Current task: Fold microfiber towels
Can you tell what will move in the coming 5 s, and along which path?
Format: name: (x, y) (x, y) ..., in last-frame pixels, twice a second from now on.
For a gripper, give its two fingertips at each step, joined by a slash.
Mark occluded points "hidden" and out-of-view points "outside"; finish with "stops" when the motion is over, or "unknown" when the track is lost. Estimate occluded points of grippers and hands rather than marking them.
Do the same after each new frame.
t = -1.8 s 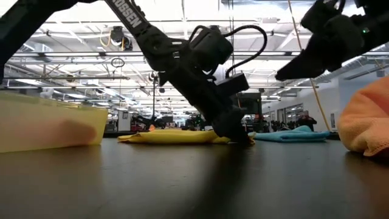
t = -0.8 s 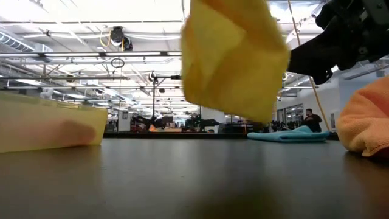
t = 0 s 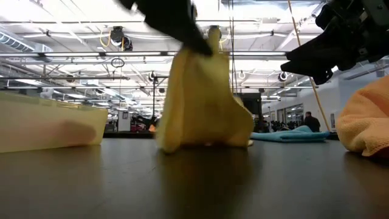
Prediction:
yellow microfiber towel: (204, 103) (181, 134) (181, 135) (181, 136) (181, 136) (179, 133) (169, 118) (159, 102) (141, 106) (142, 106) (166, 95)
left gripper: (208, 55)/(213, 53) (167, 130)/(179, 114) (161, 105)/(173, 100) (167, 107)/(176, 105) (180, 125)/(185, 121) (183, 119)/(189, 114) (164, 66)/(172, 63) (145, 13)/(155, 12) (140, 15)/(151, 13) (142, 16)/(153, 15) outside
right gripper: (281, 67)/(286, 55) (281, 67)/(286, 55) (281, 67)/(286, 55) (281, 67)/(286, 55) (281, 67)/(286, 55) (280, 69)/(284, 58) (275, 81)/(275, 73) (269, 92)/(266, 88) (244, 125)/(236, 119) (235, 139)/(232, 131) outside

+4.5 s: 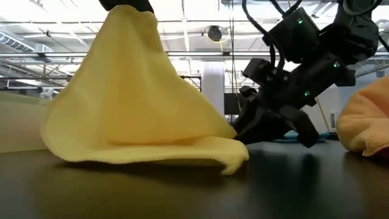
yellow microfiber towel: (142, 106) (166, 95) (189, 85) (208, 80) (208, 98) (208, 116) (209, 130) (210, 145) (216, 144) (222, 143) (222, 129)
orange microfiber towel: (372, 119) (372, 119) (372, 119) (372, 119) (372, 119) (372, 119) (373, 120) (374, 122) (375, 124) (375, 127) (377, 127)
left gripper: (142, 16)/(153, 15) outside outside outside outside (116, 82)/(121, 78) (73, 115)/(101, 109) (30, 148)/(80, 139) (66, 141)/(94, 133) (101, 133)/(107, 127) (106, 108)/(111, 103)
right gripper: (235, 139)/(232, 131) outside outside outside outside (292, 92)/(288, 86) (312, 91)/(298, 96) (333, 89)/(309, 106) (342, 112)/(313, 118) (352, 136)/(317, 129) (342, 113)/(318, 106)

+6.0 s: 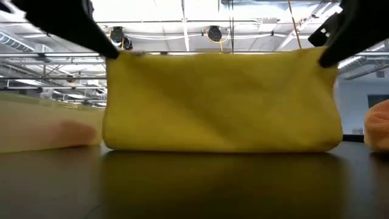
yellow microfiber towel: (222, 102) (220, 114) (218, 127) (218, 129) (218, 135) (219, 137) (219, 140) (218, 142) (211, 142) (203, 142) (198, 142)
left gripper: (114, 58)/(119, 54) (138, 80)/(142, 77) (162, 102)/(165, 100) (159, 109)/(162, 107) (156, 127)/(162, 123) (156, 131)/(162, 128) (156, 136)/(161, 133) (156, 137)/(161, 136) (159, 128)/(163, 126) (161, 118)/(165, 117) (162, 113)/(166, 112)
right gripper: (323, 67)/(319, 61) (298, 93)/(294, 89) (273, 119)/(270, 116) (273, 122)/(270, 120) (270, 130)/(266, 128) (274, 134)/(269, 131) (277, 137)/(272, 135) (280, 139)/(274, 137) (277, 132)/(272, 129) (274, 125)/(269, 122) (271, 125)/(268, 122)

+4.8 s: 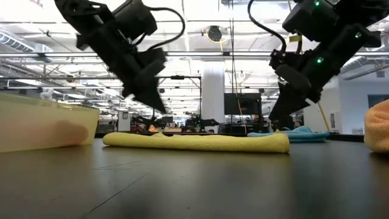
yellow microfiber towel: (198, 142) (198, 142) (202, 137) (204, 136) (204, 137) (206, 131) (212, 104) (200, 125) (201, 136) (203, 139) (204, 142)
left gripper: (163, 113)/(167, 111) (161, 113)/(165, 112) (162, 115)/(166, 113) (153, 125)/(158, 120) (143, 134)/(148, 126) (137, 121)/(141, 119) (122, 82)/(126, 80) (139, 106)/(143, 104) (149, 125)/(155, 122) (153, 128)/(160, 125) (157, 128)/(163, 125)
right gripper: (272, 120)/(268, 118) (270, 131)/(267, 128) (265, 119)/(261, 115) (261, 113)/(256, 108) (258, 114)/(254, 109) (258, 97)/(254, 92) (264, 39)/(259, 33) (265, 99)/(261, 96) (273, 127)/(269, 124) (274, 130)/(270, 127) (273, 130)/(269, 127)

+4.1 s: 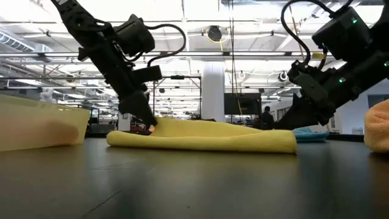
yellow microfiber towel: (202, 137) (203, 140) (204, 142) (205, 142) (203, 142) (207, 142) (211, 142) (208, 142) (207, 142) (210, 142) (223, 143)
left gripper: (150, 128)/(157, 124) (154, 128)/(161, 125) (160, 130)/(166, 127) (170, 133)/(176, 131) (176, 115)/(181, 112) (180, 120)/(185, 117) (184, 124)/(189, 122) (169, 135)/(174, 133) (175, 137)/(184, 134) (187, 133)/(198, 128) (191, 121)/(197, 116)
right gripper: (275, 130)/(270, 127) (274, 130)/(270, 127) (276, 132)/(272, 128) (285, 134)/(281, 129) (273, 123)/(269, 118) (283, 130)/(278, 125) (292, 137)/(287, 132) (303, 138)/(298, 134) (285, 141)/(280, 137) (266, 139)/(260, 136) (269, 128)/(264, 124)

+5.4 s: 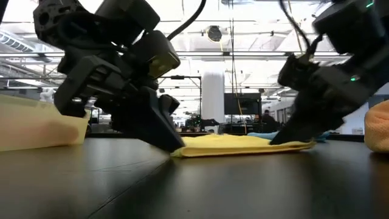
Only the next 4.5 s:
yellow microfiber towel: (231, 145) (226, 145) (227, 145) (226, 142) (226, 141) (225, 141) (225, 141) (223, 135) (223, 131) (227, 118)
left gripper: (176, 153)/(185, 146) (135, 106)/(151, 106) (141, 161)/(164, 142) (158, 141)/(168, 130) (164, 131)/(170, 123) (164, 126)/(172, 119) (164, 122)/(173, 115) (151, 149)/(171, 126) (159, 148)/(166, 134) (150, 112)/(155, 103)
right gripper: (275, 145)/(269, 143) (275, 116)/(270, 110) (273, 113)/(268, 108) (280, 112)/(275, 106) (283, 118)/(278, 112) (283, 129)/(278, 123) (283, 141)/(278, 135) (276, 130)/(272, 123) (275, 122)/(271, 115) (311, 99)/(306, 91)

